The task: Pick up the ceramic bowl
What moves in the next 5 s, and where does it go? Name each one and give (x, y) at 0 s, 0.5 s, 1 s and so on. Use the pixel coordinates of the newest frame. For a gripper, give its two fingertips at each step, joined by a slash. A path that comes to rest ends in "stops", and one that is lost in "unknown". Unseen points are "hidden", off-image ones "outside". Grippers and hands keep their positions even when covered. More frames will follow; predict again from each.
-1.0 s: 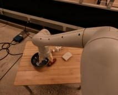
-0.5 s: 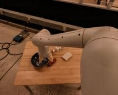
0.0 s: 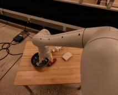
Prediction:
robot's right gripper: (41, 63)/(53, 61) (41, 63)/(53, 61) (41, 63)/(53, 61) (41, 63)/(53, 61) (41, 63)/(53, 61) (42, 62)/(53, 61) (43, 61)/(54, 60) (44, 60)/(54, 58) (45, 58)/(54, 57) (45, 58)/(54, 58) (44, 59)/(53, 58)

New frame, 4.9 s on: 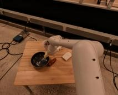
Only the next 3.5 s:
black ceramic bowl: (40, 60) (40, 60) (40, 60) (40, 60) (39, 59) (39, 58) (38, 56) (38, 55)
robot's right gripper: (45, 59)/(53, 58) (44, 59)/(52, 59) (44, 59)/(52, 59) (46, 59)/(49, 60) (47, 60)/(48, 60) (47, 59)/(47, 59) (46, 57)/(47, 57) (47, 56)/(47, 56)

